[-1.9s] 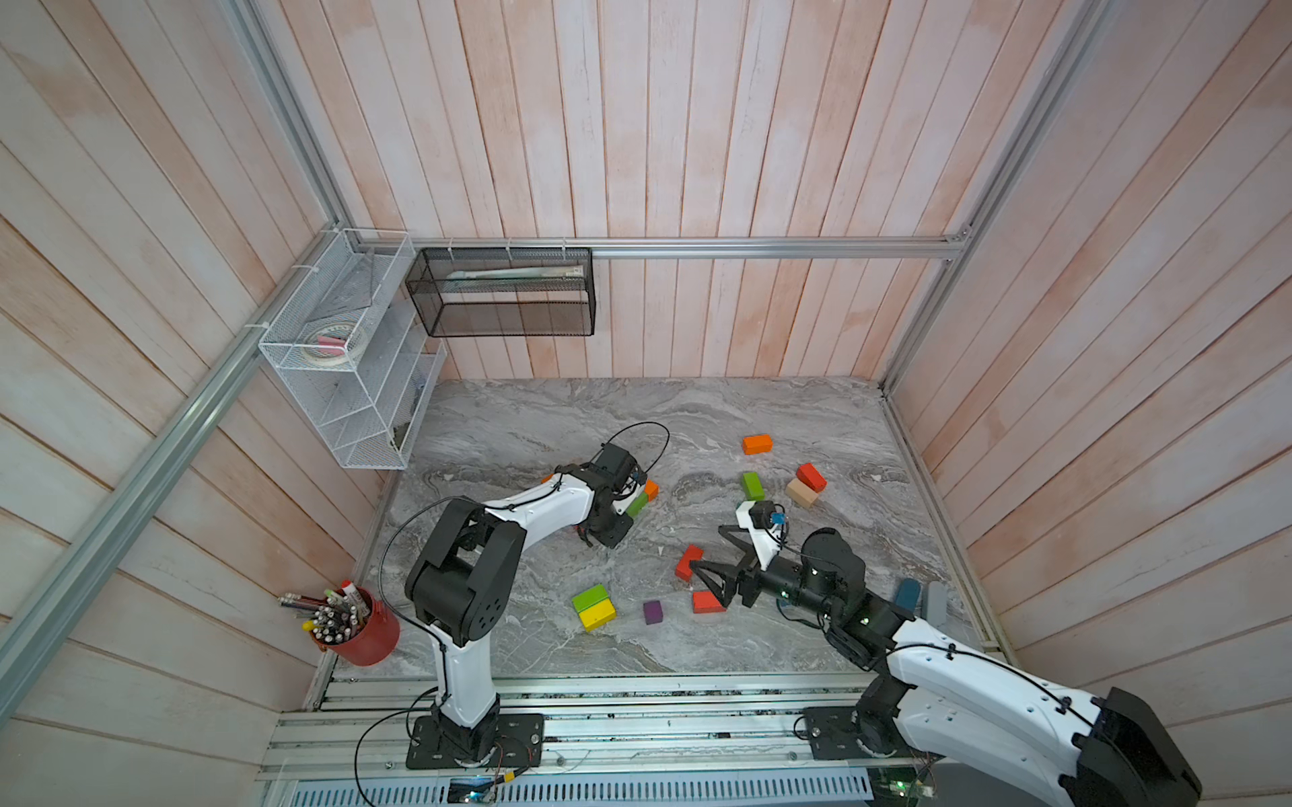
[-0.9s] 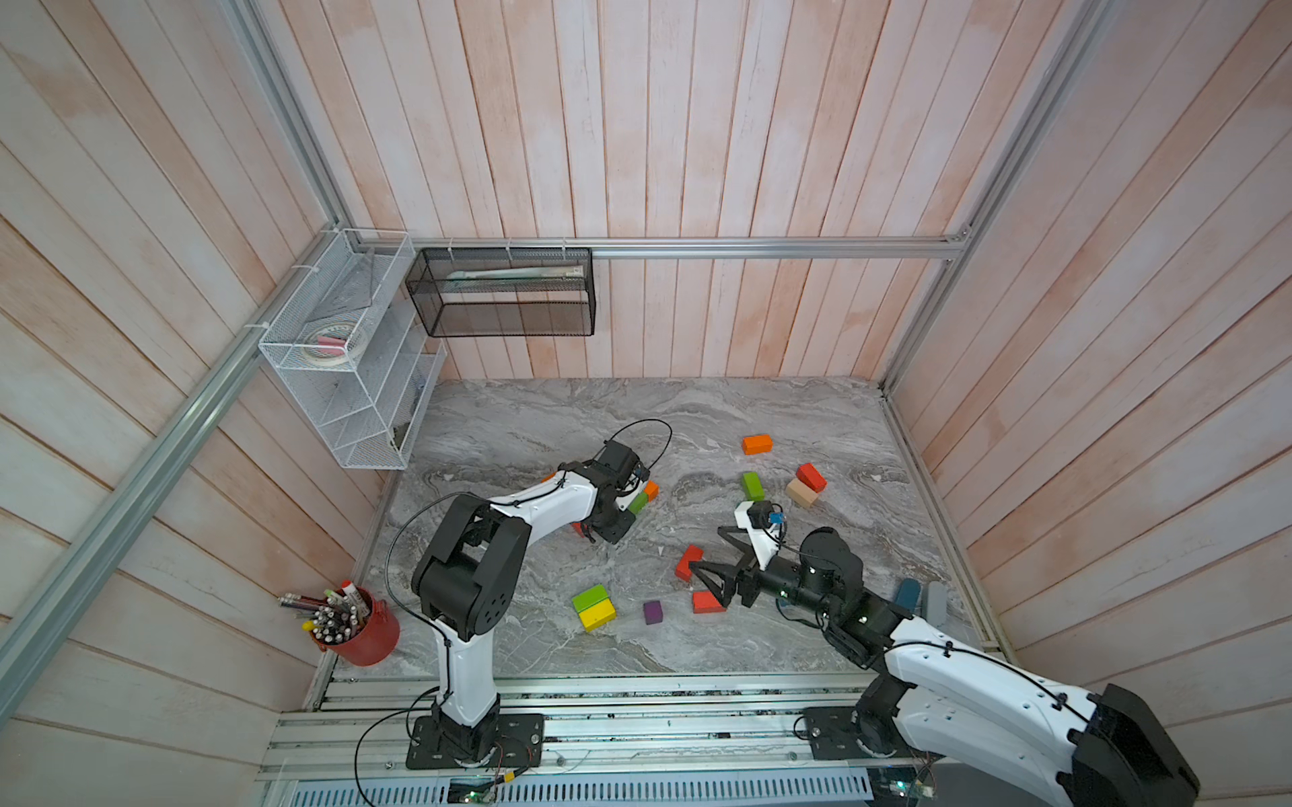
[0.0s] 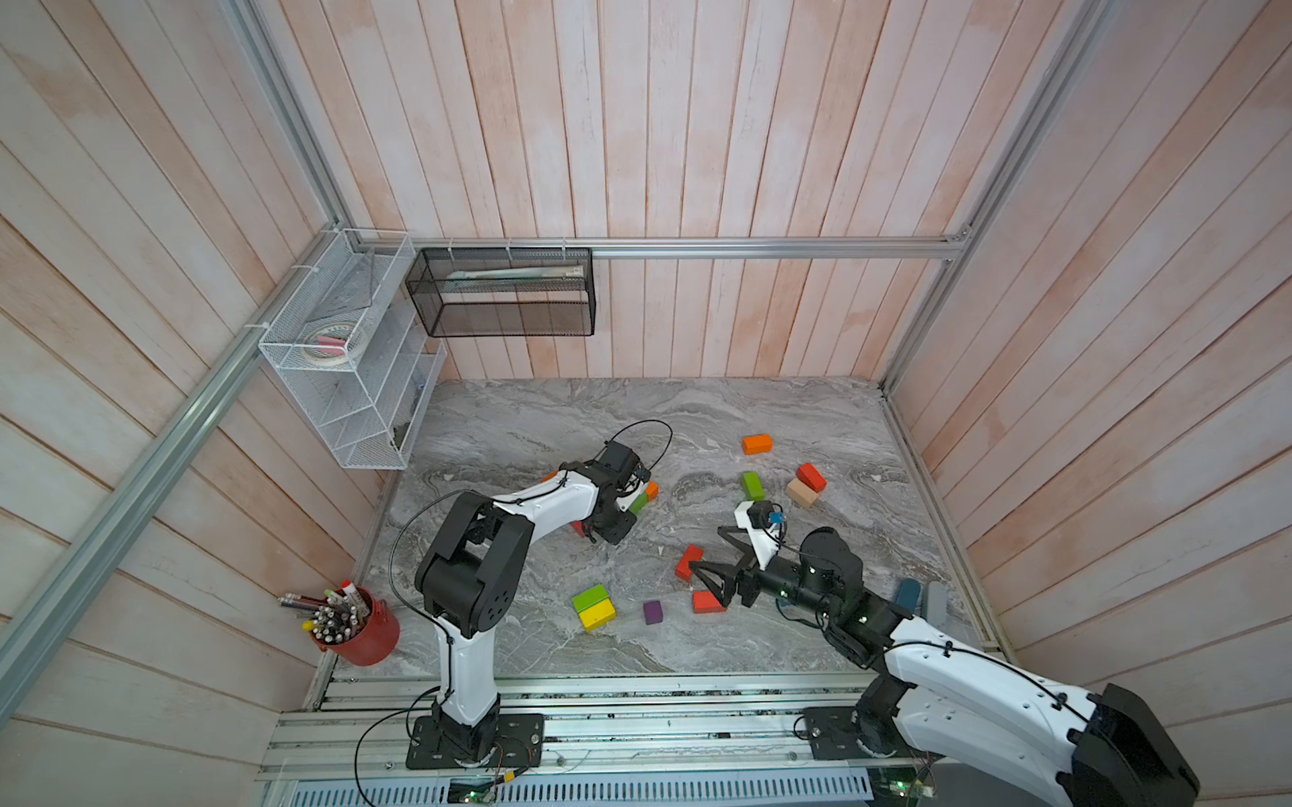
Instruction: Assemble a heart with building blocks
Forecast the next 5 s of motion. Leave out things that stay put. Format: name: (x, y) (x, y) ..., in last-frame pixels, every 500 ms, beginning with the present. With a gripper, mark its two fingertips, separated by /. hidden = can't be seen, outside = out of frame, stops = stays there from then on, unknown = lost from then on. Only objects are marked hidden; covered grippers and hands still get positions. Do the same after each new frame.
robot's left gripper: (608, 523)/(620, 532) (606, 520)/(620, 531) (600, 495)/(623, 506) (555, 483)/(580, 485) (533, 467)/(557, 465) (533, 466)/(556, 464) (532, 466)/(555, 464) (510, 467)/(533, 460) stops
robot's right gripper: (691, 563)/(718, 531) (691, 563)/(718, 532) (686, 552)/(717, 527) (645, 565)/(674, 552) (635, 608)/(663, 598) (646, 615)/(663, 608) (639, 594)/(652, 587) (605, 552)/(617, 542) (585, 540)/(595, 529) stops

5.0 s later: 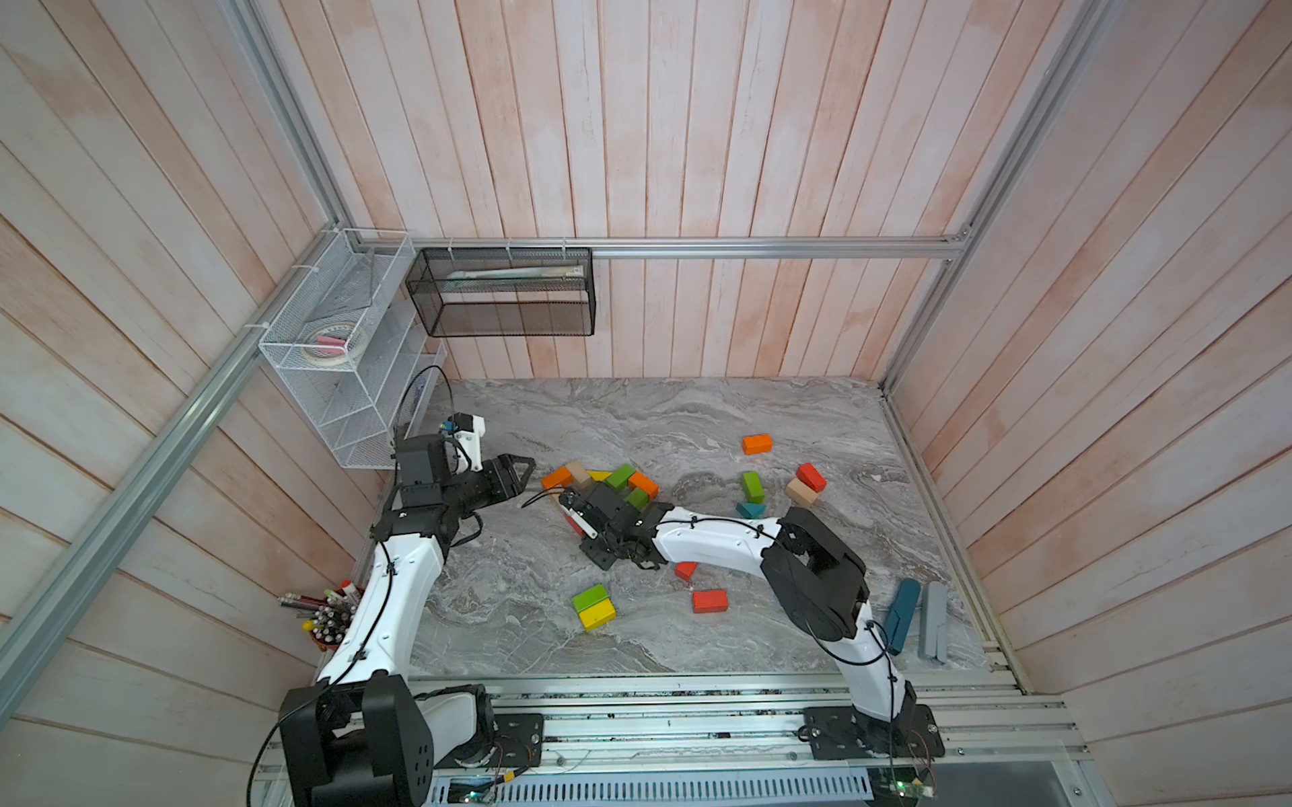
robot's right gripper: (590, 542)/(599, 531) (587, 542)/(599, 527) (584, 533)/(596, 519) (609, 502)/(618, 493) (654, 486)/(671, 478) (642, 477)/(663, 470) (636, 482)/(657, 475) (634, 486)/(654, 480) (634, 489)/(653, 483) (634, 490)/(653, 484) (650, 478)/(672, 472)

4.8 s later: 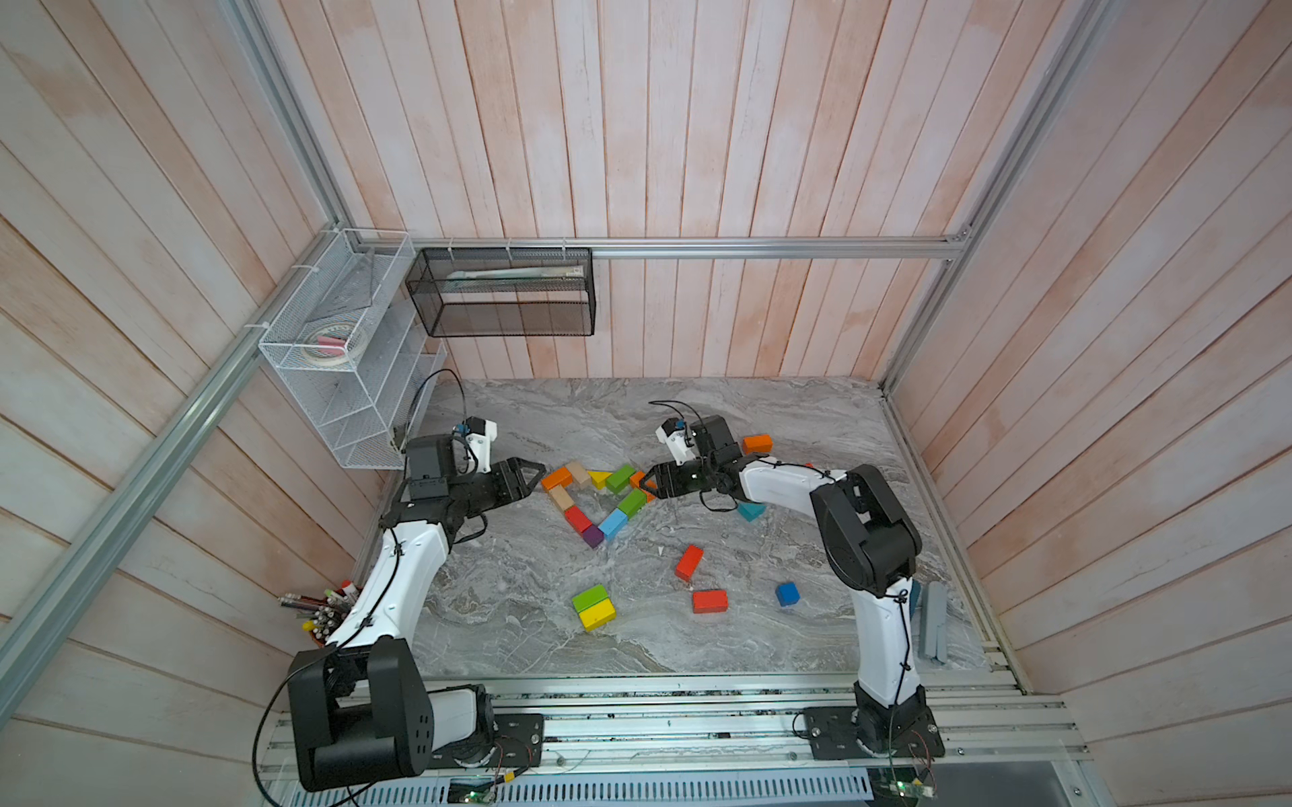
robot's left gripper: (524, 477)/(545, 469) (565, 442)/(591, 442) (593, 415)/(618, 424) (600, 416)/(620, 431) (601, 419)/(621, 435) stops
robot's right gripper: (639, 484)/(660, 479) (683, 473)/(708, 468) (725, 499)/(751, 497) (749, 512)/(772, 513) (748, 473)/(767, 472) (745, 481)/(762, 478) (746, 484)/(759, 481) (729, 476)/(742, 471) (694, 486)/(705, 478) (703, 493)/(713, 485) (711, 501)/(721, 494)

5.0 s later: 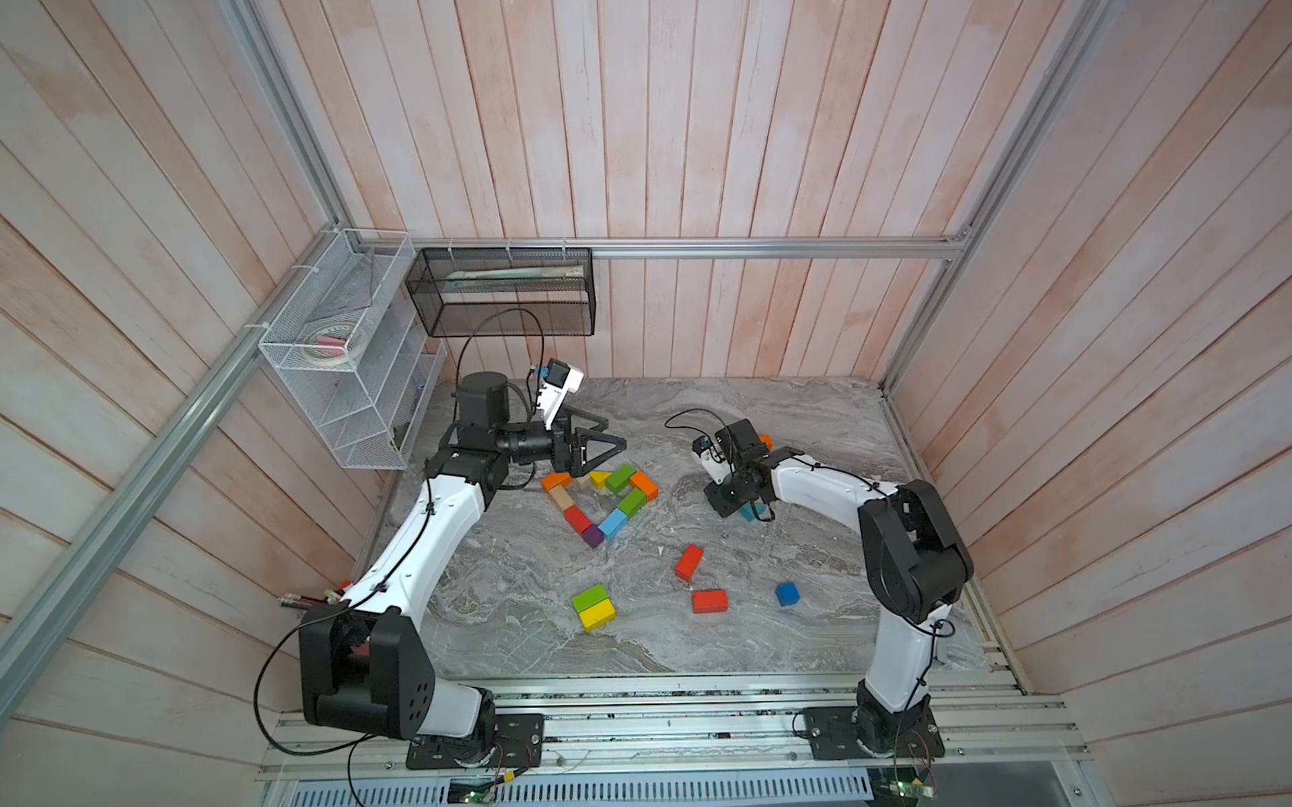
robot's left gripper: (609, 423)/(625, 444) (609, 423)/(625, 444) (609, 424)/(625, 444) (609, 423)/(625, 444) (610, 420)/(625, 441) (618, 397)/(628, 416) (622, 409)/(626, 427) (626, 424)/(621, 445) (635, 425)/(644, 454) (659, 465)/(671, 509) (654, 463)/(669, 508)
robot's right gripper: (711, 501)/(721, 494) (715, 503)/(725, 496) (716, 503)/(726, 495) (716, 501)/(731, 491) (718, 492)/(736, 482) (773, 477)/(793, 475) (790, 487)/(810, 485) (793, 492)/(811, 490) (796, 497)/(810, 498) (797, 522)/(810, 526) (782, 514)/(799, 523)

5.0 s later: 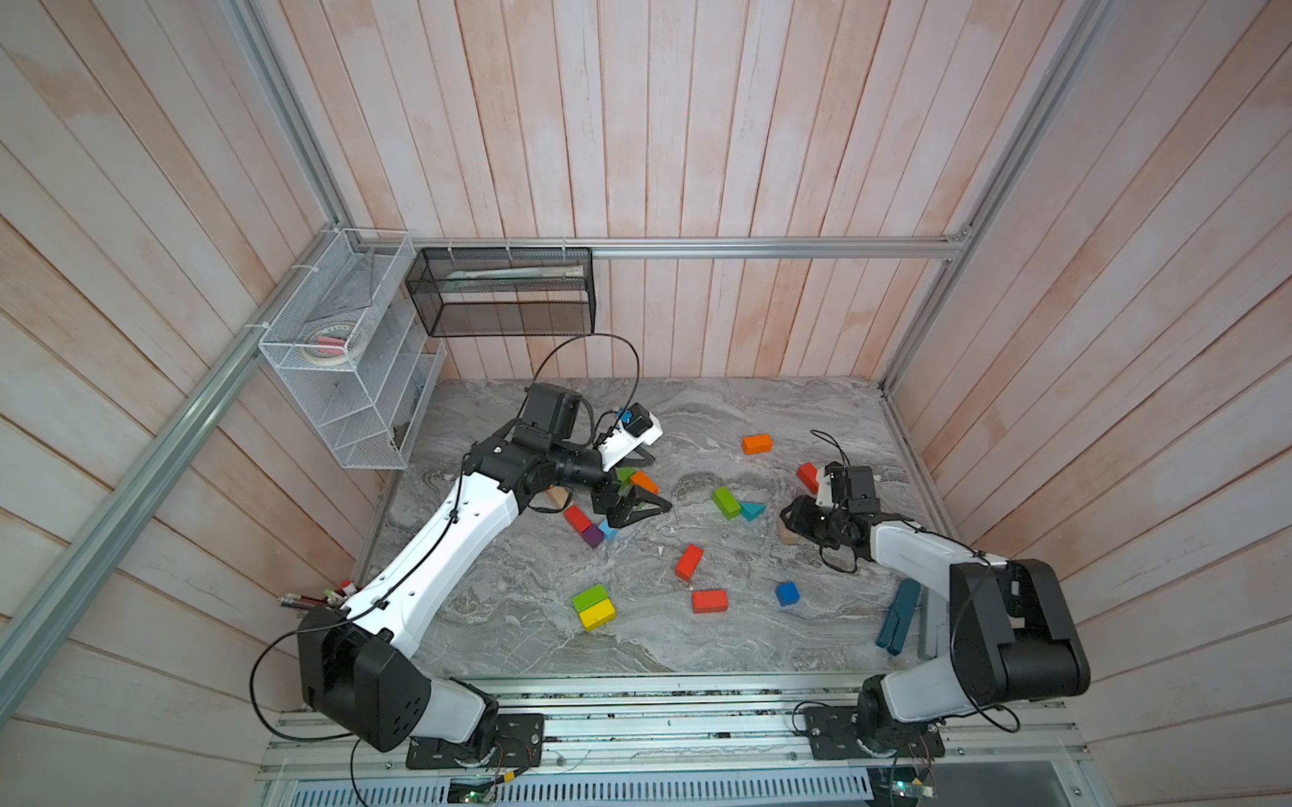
natural wood block: (791, 531) (787, 529) (783, 525) (779, 518) (777, 508) stops
robot's right gripper: (782, 514)/(799, 523) (778, 521)/(798, 530) (770, 529)/(785, 535) (770, 530)/(781, 534) (768, 516)/(779, 520) (770, 514)/(780, 518) (771, 470)/(788, 473) (759, 448)/(791, 446) (744, 441)/(780, 435) (742, 441)/(772, 437) (739, 447)/(763, 442)

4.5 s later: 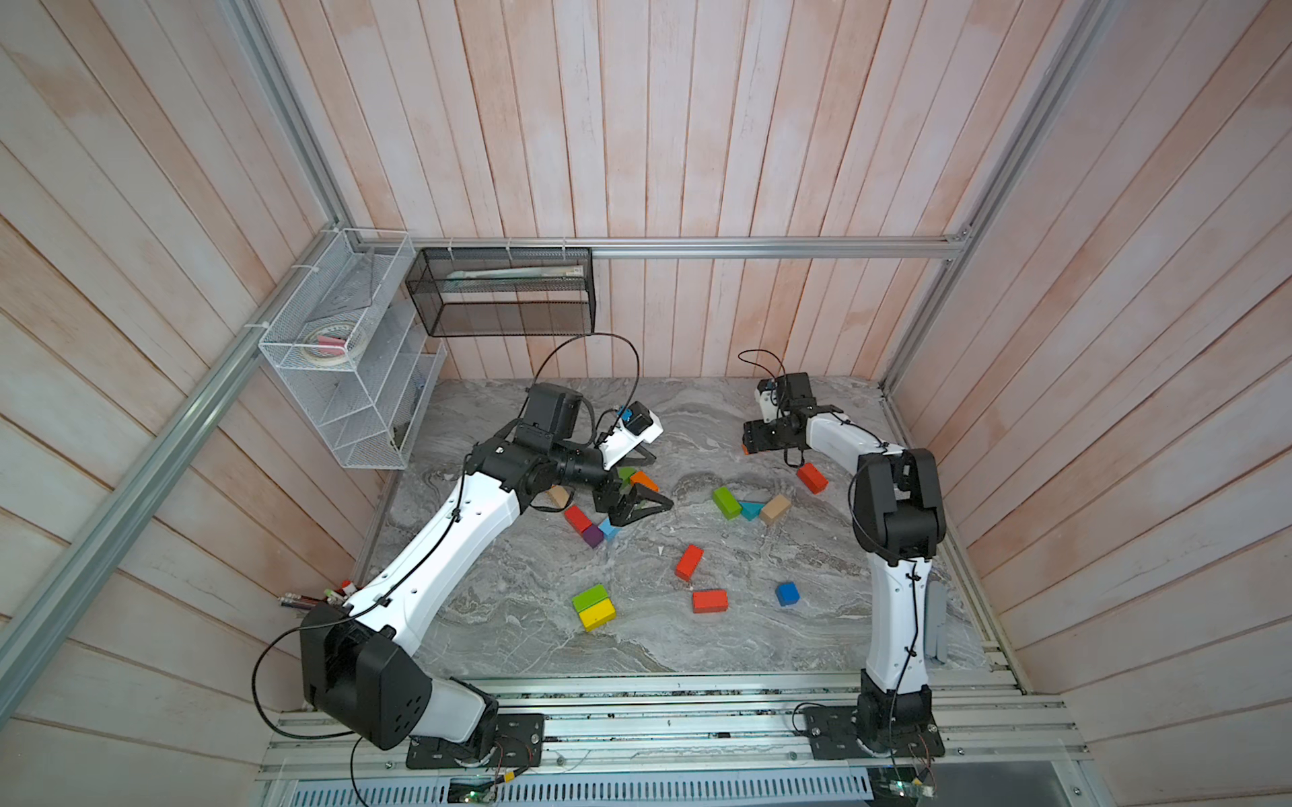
orange block: (757, 444) hidden hidden hidden hidden (686, 508) stops
robot's right gripper: (742, 441)/(772, 437) (739, 447)/(763, 442) (708, 465)/(731, 455) (671, 487)/(695, 475) (669, 508)/(693, 497) (672, 515)/(698, 502) (678, 517)/(706, 505) (681, 522)/(711, 512) (689, 524)/(720, 514) stops

